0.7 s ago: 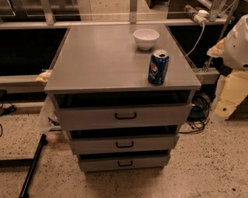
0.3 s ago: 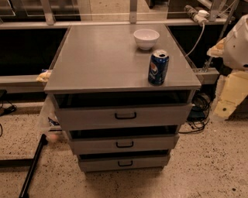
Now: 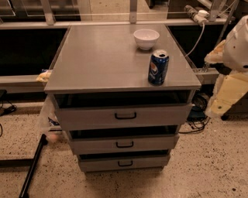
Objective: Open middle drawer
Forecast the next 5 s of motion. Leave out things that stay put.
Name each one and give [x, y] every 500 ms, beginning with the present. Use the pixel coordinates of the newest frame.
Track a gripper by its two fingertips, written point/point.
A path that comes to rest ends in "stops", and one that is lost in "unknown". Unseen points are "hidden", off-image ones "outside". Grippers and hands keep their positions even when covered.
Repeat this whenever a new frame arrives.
robot gripper: [205, 60]/[210, 116] [189, 98]/[191, 120] [181, 114]/[181, 123] [176, 119]/[177, 126] [172, 123]/[172, 128] [165, 138]/[165, 143] [158, 148]/[159, 152] [155, 154]/[155, 157] [154, 156]/[155, 160] [153, 156]/[153, 164] [152, 149]/[150, 170]

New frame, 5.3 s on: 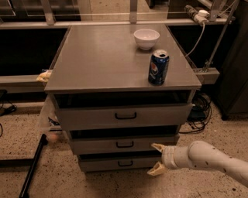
robot gripper: [152, 145]/[148, 173] [151, 139]/[147, 174] [149, 134]/[146, 174] [146, 131]/[144, 171] [144, 129]/[143, 168] [143, 129]/[144, 167] [143, 130]/[145, 167] [143, 131]/[145, 168] [145, 133]/[147, 169] [145, 135]/[149, 171] [146, 138]/[151, 175]

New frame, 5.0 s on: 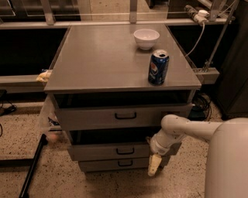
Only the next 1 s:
gray drawer with black handle: [124, 146] [125, 149] [125, 153]
robot gripper: [146, 138]/[151, 175] [149, 144]/[154, 181] [151, 150]/[159, 186]

